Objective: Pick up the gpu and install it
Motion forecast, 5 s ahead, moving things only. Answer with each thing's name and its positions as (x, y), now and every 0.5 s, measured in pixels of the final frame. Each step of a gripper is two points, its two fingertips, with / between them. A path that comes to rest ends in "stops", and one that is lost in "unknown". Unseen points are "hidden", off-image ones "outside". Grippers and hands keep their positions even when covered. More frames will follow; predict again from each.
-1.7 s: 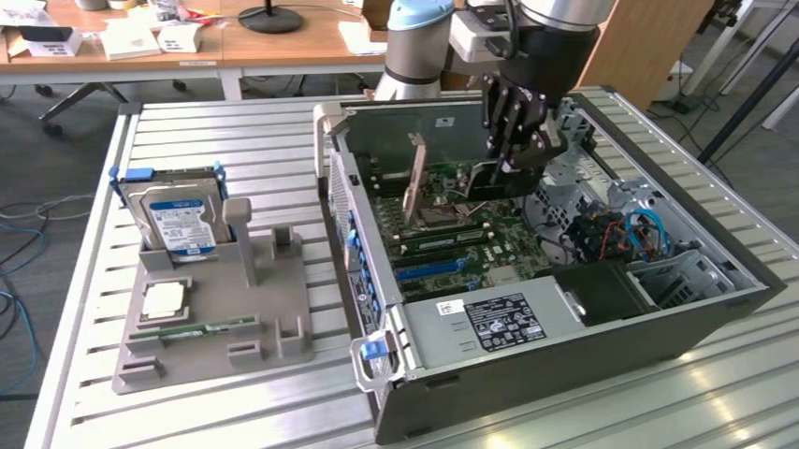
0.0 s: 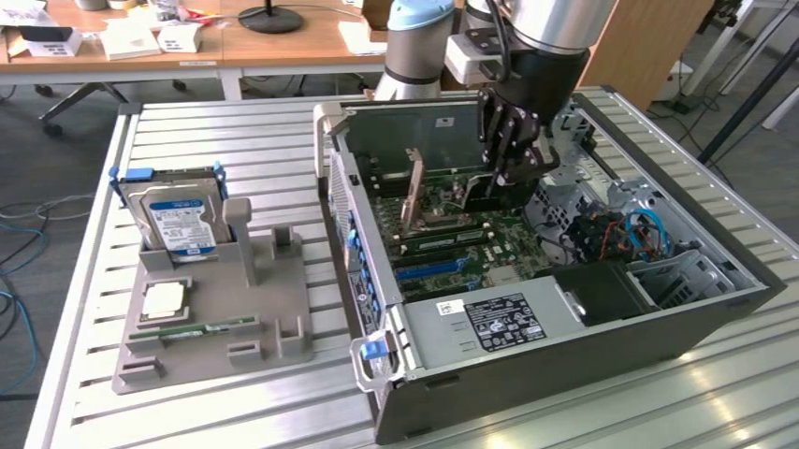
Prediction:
graphics card with metal bracket: (466, 193) (464, 198) (462, 204) (461, 208) (461, 210) (461, 211) (460, 212) (459, 215) (458, 218) stops
gripper: (486, 188)/(492, 198) (484, 193)/(490, 203) (483, 198)/(488, 208) (481, 202)/(487, 212) (480, 205)/(486, 214) (480, 205)/(486, 215) (479, 207)/(485, 217) (478, 210)/(484, 220) (478, 213)/(483, 222) stops

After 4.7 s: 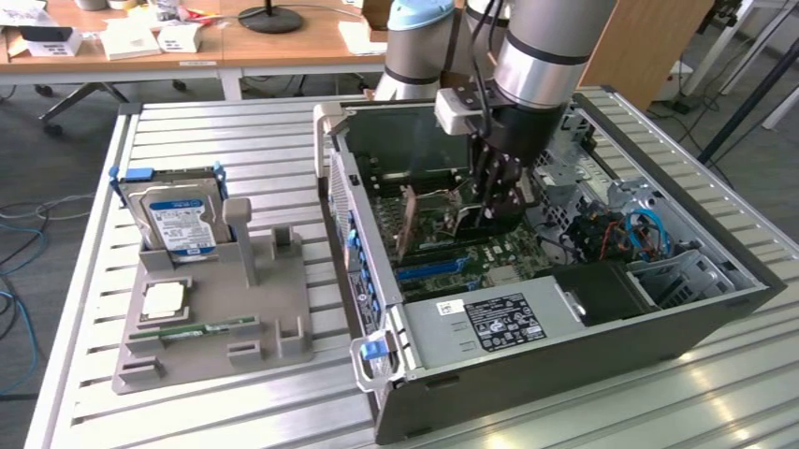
graphics card with metal bracket: (457, 222) (457, 223) (456, 225) (455, 226) (454, 227) (453, 229) (451, 230) (450, 232) stops
gripper: (476, 216)/(481, 226) (475, 219)/(480, 228) (475, 221)/(480, 231) (474, 223)/(479, 233) (473, 225)/(478, 235) (473, 226)/(478, 236) (471, 227)/(476, 236) (468, 228)/(472, 237) (465, 228)/(469, 238) stops

